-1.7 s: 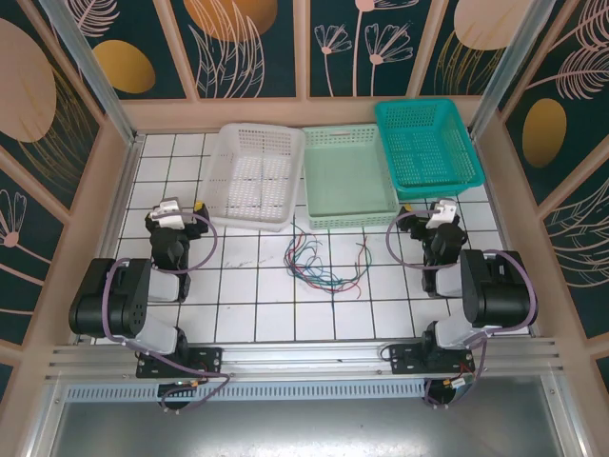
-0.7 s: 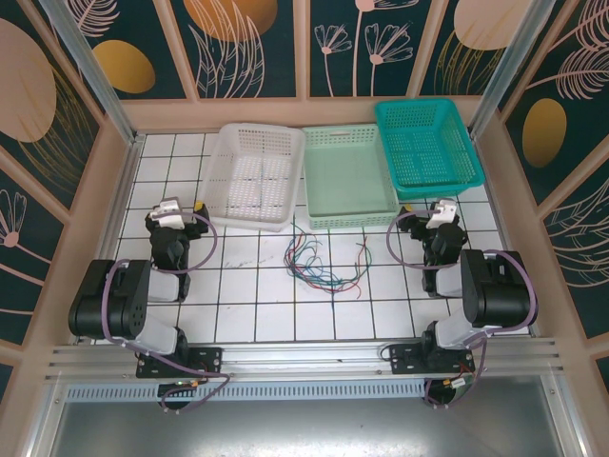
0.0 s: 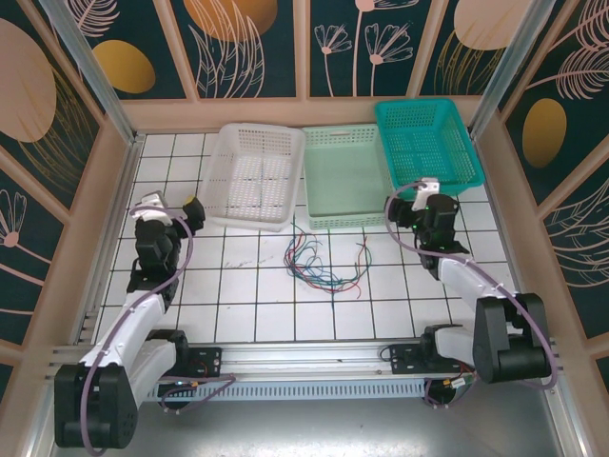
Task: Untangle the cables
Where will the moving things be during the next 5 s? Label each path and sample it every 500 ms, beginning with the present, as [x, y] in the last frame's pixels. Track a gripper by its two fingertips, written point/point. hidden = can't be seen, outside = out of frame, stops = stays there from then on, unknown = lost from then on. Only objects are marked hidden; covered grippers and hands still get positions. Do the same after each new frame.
red cable: [325, 269] [325, 269] [325, 269] [325, 269] [325, 269] [325, 269] [329, 264] [334, 256] [338, 250] stops
red cable: [316, 272] [316, 272] [316, 272] [316, 272] [316, 272] [316, 272] [318, 268] [321, 263] [324, 259] stops
green cable: [326, 267] [326, 267] [326, 267] [326, 267] [326, 267] [326, 267] [329, 264] [332, 260] [334, 257] stops
blue cable: [313, 269] [313, 269] [313, 269] [313, 269] [313, 269] [313, 269] [315, 269] [318, 269] [321, 269] [324, 270] [326, 270]
robot's left gripper: [158, 209]/[191, 199] [202, 214]/[235, 212] [238, 226]/[268, 229] [271, 236]/[299, 248] [276, 231]/[304, 244] [276, 231]/[304, 244] [277, 230]/[304, 242] [285, 227]/[310, 242] [313, 248]/[325, 263] [310, 255]/[320, 269] [312, 255]/[323, 274]
robot's right gripper: [392, 197]/[415, 197] [336, 216]/[353, 210] [308, 225]/[320, 221] [334, 236]/[347, 234] [349, 255]/[363, 255] [353, 264]/[365, 264] [358, 262]/[358, 262] [361, 239]/[361, 239] [363, 234]/[363, 234] [368, 230]/[368, 230] [363, 232]/[364, 232]

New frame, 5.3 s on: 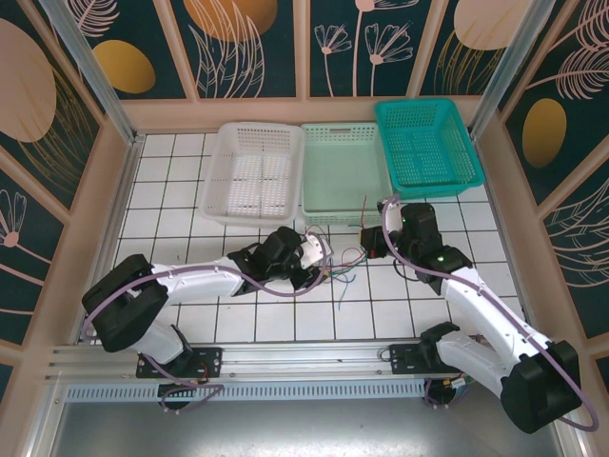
red cable: [340, 248] [346, 249] [334, 239] [330, 234] [332, 232] [333, 232] [324, 222] [314, 207] [317, 202] [332, 202] [346, 199]
red cable: [327, 255] [326, 253] [319, 252] [317, 253] [318, 253] [318, 254] [318, 260] stops
robot's left gripper: [318, 256]/[326, 272] [320, 263]/[321, 263] [314, 266]/[315, 266] [319, 263]/[320, 263] [323, 263]/[323, 263] [325, 261]/[325, 262] [316, 249]/[316, 249] [311, 239]/[311, 239] [311, 227]/[311, 227] [330, 229]/[330, 230] [340, 229]/[341, 230]
robot's right gripper: [361, 234]/[361, 234] [369, 235]/[369, 235] [366, 238]/[380, 239] [345, 263]/[354, 262] [328, 263]/[336, 261] [329, 256]/[332, 256] [341, 267]/[341, 267] [340, 269]/[345, 270] [343, 258]/[360, 258] [352, 221]/[368, 220] [346, 212]/[357, 211]

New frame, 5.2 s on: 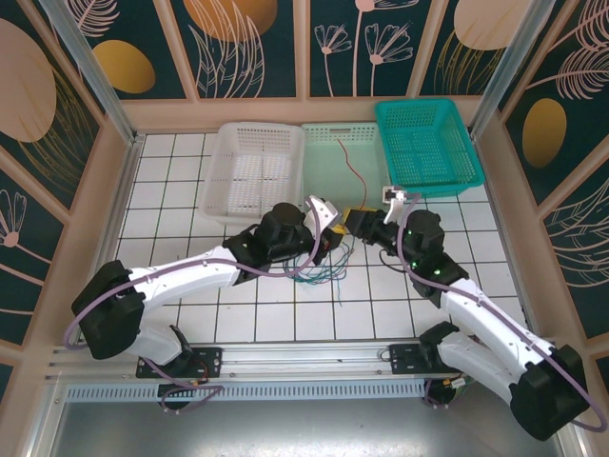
red cable: [351, 198] [375, 182] [415, 151] [418, 162] [414, 167] stops
robot's left gripper: [344, 231]/[344, 231] [337, 203]/[360, 226] [307, 203]/[336, 225] [298, 206]/[328, 226] [293, 209]/[324, 228] [291, 210]/[322, 229] [289, 220]/[320, 239] [285, 218]/[317, 235] stops
robot's right gripper: [345, 210]/[352, 210] [371, 178]/[371, 178] [419, 128]/[419, 128] [417, 141]/[418, 141] [406, 144]/[425, 147] [413, 136]/[435, 140] [361, 220]/[377, 222] [343, 250]/[356, 253] [344, 253]/[353, 256] [348, 256]/[348, 256] [355, 242]/[355, 242]

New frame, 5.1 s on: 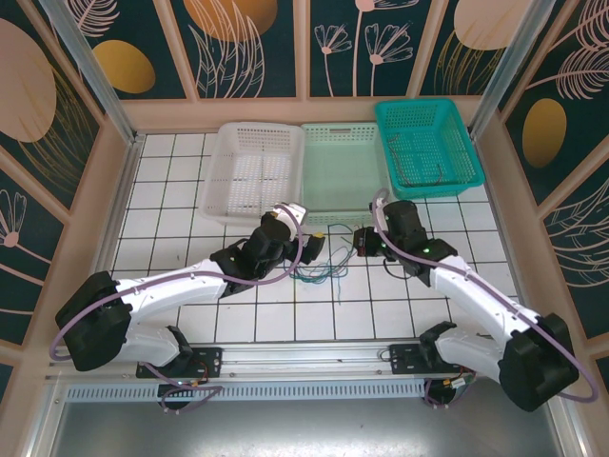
red cable: [325, 257] [332, 248] [340, 237] [347, 225] [347, 223] [338, 237] [329, 208] [331, 206] [332, 204] [333, 209] [333, 216]
robot's left gripper: [287, 218]/[318, 234] [290, 219]/[320, 236] [318, 223]/[342, 248] [346, 232]/[357, 251] [354, 237]/[355, 239] [356, 234]/[356, 234] [344, 188]/[344, 188] [345, 179]/[346, 179] [350, 181]/[350, 181] [340, 179]/[352, 187] [313, 214]/[328, 224]
robot's right gripper: [355, 237]/[355, 237] [354, 216]/[354, 216] [353, 202]/[353, 202] [358, 184]/[358, 184] [359, 182]/[359, 182] [364, 176]/[380, 174] [364, 206]/[381, 201] [350, 226]/[363, 215] [334, 223]/[343, 215] [334, 212]/[334, 212] [340, 207]/[340, 207]

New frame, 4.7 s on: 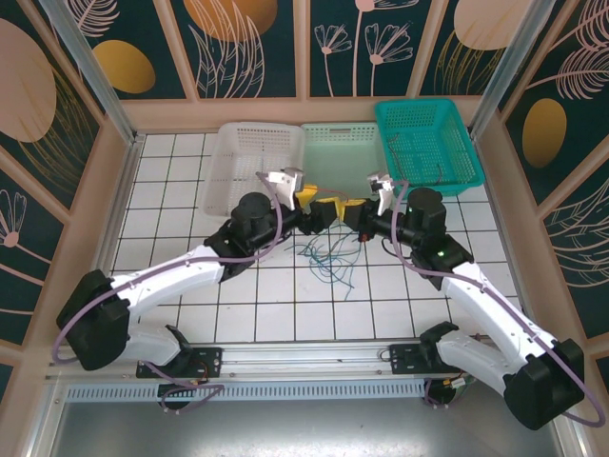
red cable: [333, 215] [333, 217] [336, 211] [360, 189] [400, 148] [419, 154] [416, 158] stops
robot's left gripper: [317, 189]/[338, 199] [325, 243]/[335, 253] [326, 255]/[329, 258] [323, 254]/[325, 256] [321, 254]/[324, 256] [321, 254]/[323, 256] [322, 251]/[325, 254] [318, 249]/[324, 253] [307, 238]/[323, 248] [294, 230]/[316, 242] [293, 229]/[316, 241]
robot's right gripper: [339, 206]/[339, 206] [341, 206]/[341, 206] [344, 200]/[344, 200] [377, 182]/[377, 181] [426, 137]/[426, 137] [447, 133]/[447, 133] [428, 132]/[455, 141] [403, 145]/[431, 151] [370, 221]/[385, 224] [359, 235]/[373, 238] [357, 240]/[371, 243]

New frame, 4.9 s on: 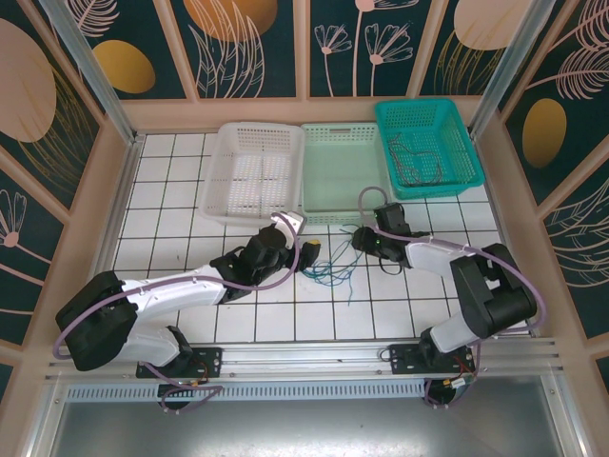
green cable: [343, 256] [343, 256] [349, 262] [349, 252] [346, 244] [341, 241] [341, 235] [332, 230] [328, 228] [328, 227] [325, 223]
blue cable: [332, 272] [332, 272] [338, 279] [340, 282] [339, 284] [336, 283] [334, 276] [333, 272] [330, 270] [325, 268] [316, 269]
robot's left gripper: [293, 229]/[316, 241] [291, 231]/[314, 243] [290, 230]/[313, 242] [306, 230]/[326, 243] [336, 235]/[350, 248] [349, 241]/[359, 251] [351, 242]/[351, 243] [347, 236]/[347, 237] [343, 233]/[343, 233] [346, 232]/[346, 233] [349, 232]/[349, 232]
robot's right gripper: [357, 240]/[371, 244] [366, 241]/[370, 243] [379, 236]/[379, 237] [383, 224]/[384, 224] [360, 219]/[360, 219] [352, 214]/[352, 214] [350, 213]/[357, 213] [360, 235]/[370, 234] [344, 255]/[358, 248] [328, 256]/[342, 247] [324, 247]/[334, 242]

